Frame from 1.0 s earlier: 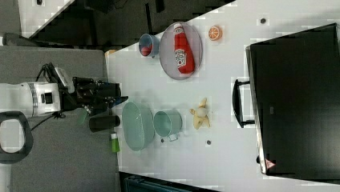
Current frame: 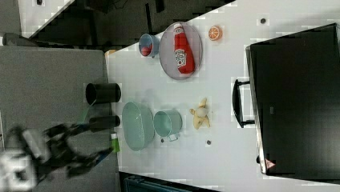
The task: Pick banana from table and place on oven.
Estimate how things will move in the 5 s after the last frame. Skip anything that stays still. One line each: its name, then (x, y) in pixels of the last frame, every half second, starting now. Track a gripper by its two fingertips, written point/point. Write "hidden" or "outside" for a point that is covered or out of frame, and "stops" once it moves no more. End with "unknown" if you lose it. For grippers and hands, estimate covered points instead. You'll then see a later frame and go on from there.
peeled banana plush toy: (200, 115) (200, 115) (200, 115) (200, 115) (199, 111) (191, 108) (152, 115) (113, 121) (154, 119) (215, 115) (275, 111)
black robot gripper: (90, 126)/(113, 150) (121, 120)/(141, 140) (153, 113)/(170, 130) (185, 106)/(198, 120) (191, 109)/(200, 118) (187, 113)/(194, 118) (149, 121)/(158, 127) (111, 129)/(121, 136) (151, 129)/(160, 135) (211, 127)/(218, 133) (271, 125)/(275, 131)

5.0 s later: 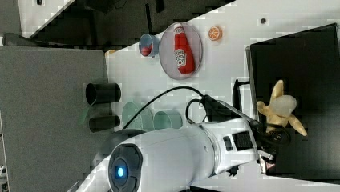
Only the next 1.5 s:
peeled banana plush toy: (280, 110) (281, 107) (285, 105) (288, 102)
black robot gripper: (276, 125)/(280, 130) (235, 119)/(245, 129) (191, 114)/(206, 129) (147, 109)/(168, 129)

